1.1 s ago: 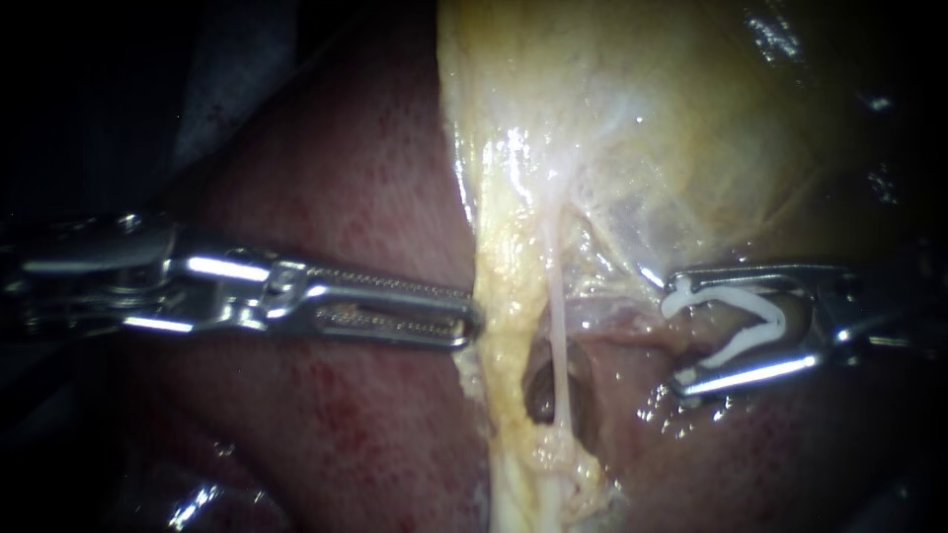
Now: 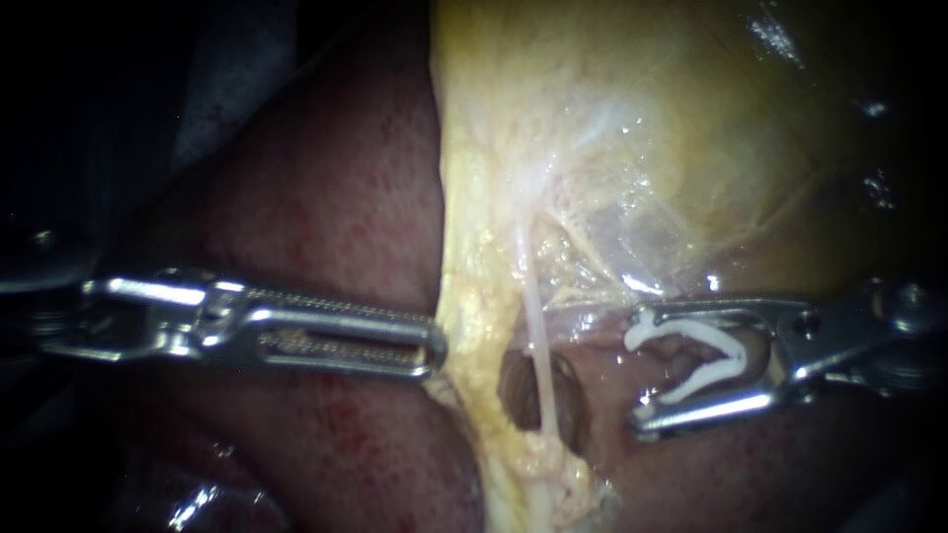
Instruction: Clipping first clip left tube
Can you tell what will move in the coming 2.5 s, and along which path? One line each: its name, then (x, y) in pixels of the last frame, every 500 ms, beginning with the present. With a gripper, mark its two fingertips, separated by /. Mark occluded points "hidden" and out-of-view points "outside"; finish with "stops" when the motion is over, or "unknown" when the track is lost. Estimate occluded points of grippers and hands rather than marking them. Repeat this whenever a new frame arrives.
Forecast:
white surgical clip: (686, 360) (625, 406) (563, 416) (533, 435) (507, 447) (483, 453)
right gripper: (633, 315)/(635, 429) (572, 360)/(567, 468) (512, 369)/(504, 477) (483, 391)/(474, 494) (458, 406)/(449, 503) (435, 418)/(427, 506)

